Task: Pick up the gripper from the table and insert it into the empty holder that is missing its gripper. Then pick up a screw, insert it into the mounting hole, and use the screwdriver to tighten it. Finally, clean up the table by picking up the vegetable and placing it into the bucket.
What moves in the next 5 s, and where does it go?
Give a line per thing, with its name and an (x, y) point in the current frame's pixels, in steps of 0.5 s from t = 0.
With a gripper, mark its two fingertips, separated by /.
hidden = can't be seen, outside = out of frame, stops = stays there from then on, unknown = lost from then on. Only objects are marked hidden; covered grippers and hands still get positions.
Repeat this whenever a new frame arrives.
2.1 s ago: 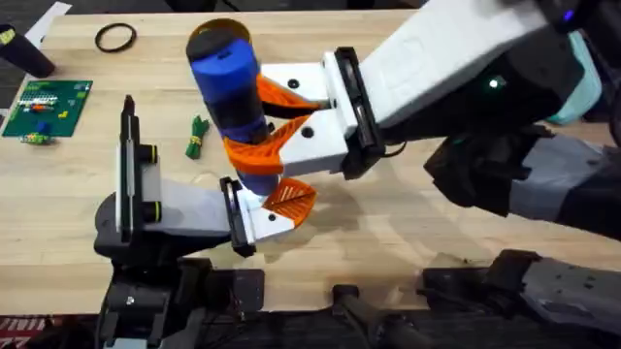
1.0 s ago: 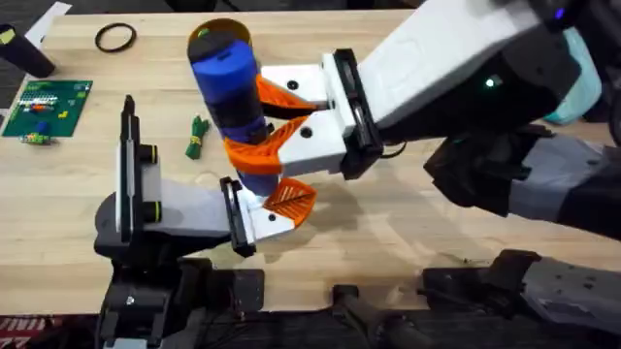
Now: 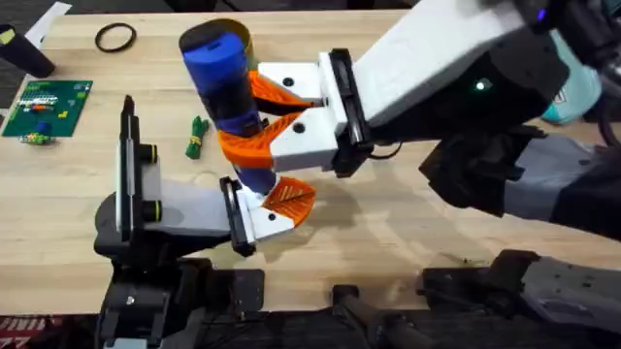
blue electric screwdriver: (229, 106) (229, 106) (229, 109) (227, 113) (223, 113) (220, 110) stops
right gripper: (219, 140)/(227, 84) (219, 140)/(227, 84) (220, 145)/(227, 88) (219, 151)/(226, 91) (216, 150)/(221, 92) (213, 146)/(218, 89) stops

